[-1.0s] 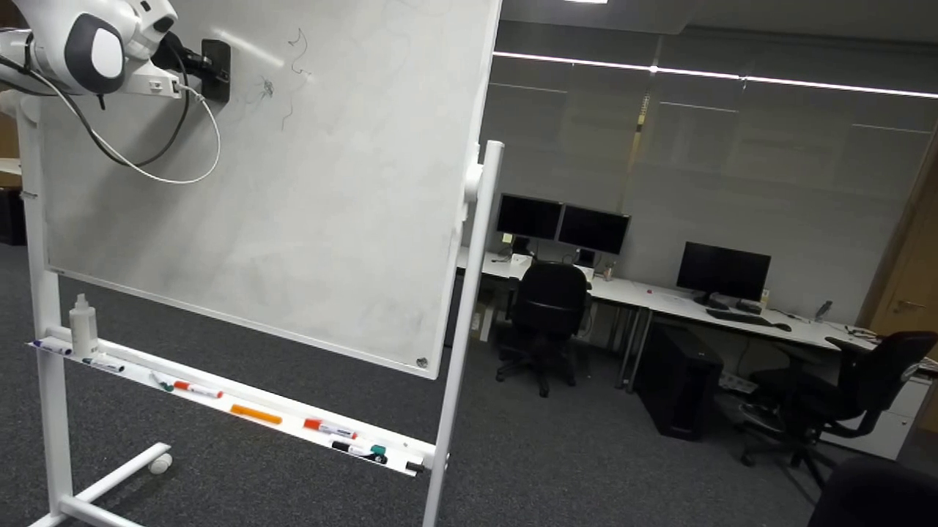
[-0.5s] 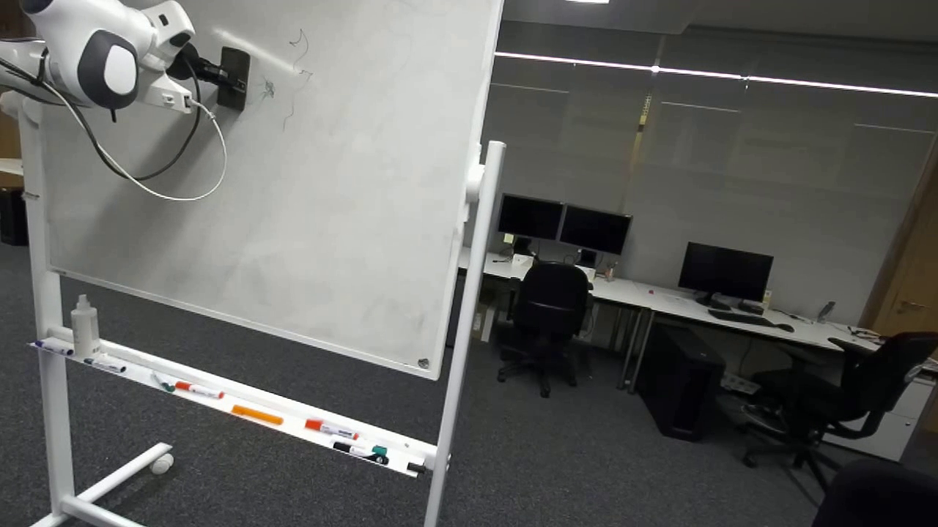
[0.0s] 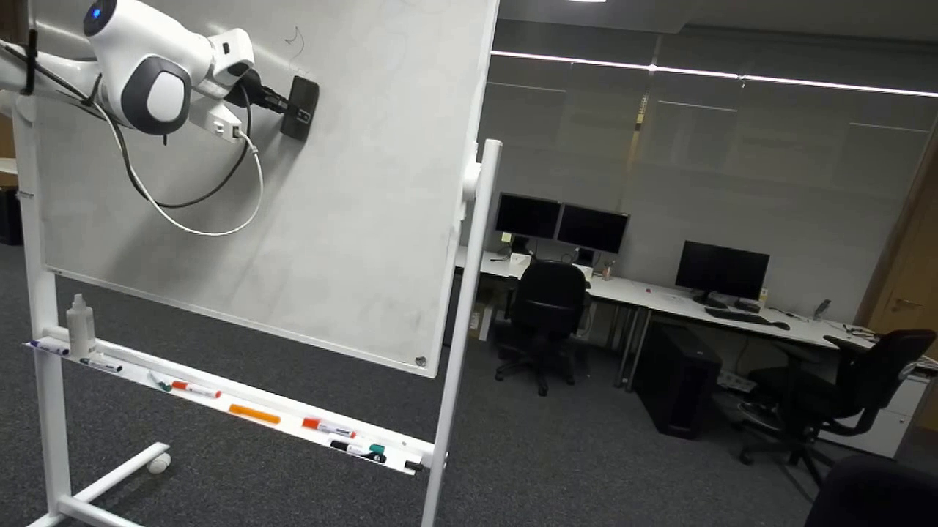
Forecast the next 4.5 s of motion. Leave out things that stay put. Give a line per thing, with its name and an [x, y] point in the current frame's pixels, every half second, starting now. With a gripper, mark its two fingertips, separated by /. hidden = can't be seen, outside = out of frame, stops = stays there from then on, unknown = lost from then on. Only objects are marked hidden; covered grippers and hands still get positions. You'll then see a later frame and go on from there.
black whiteboard eraser: [299, 108] [301, 112] [276, 105] [217, 99] [157, 112] [157, 102] [166, 89] [180, 73] [218, 50] [256, 38]
robot gripper: [306, 114]/[290, 107] [309, 117]/[292, 110] [284, 111]/[269, 104] [225, 104]/[209, 97] [166, 117]/[150, 109] [166, 107]/[150, 100] [175, 94]/[159, 87] [189, 79]/[173, 71] [226, 57]/[210, 50] [264, 44]/[248, 37]

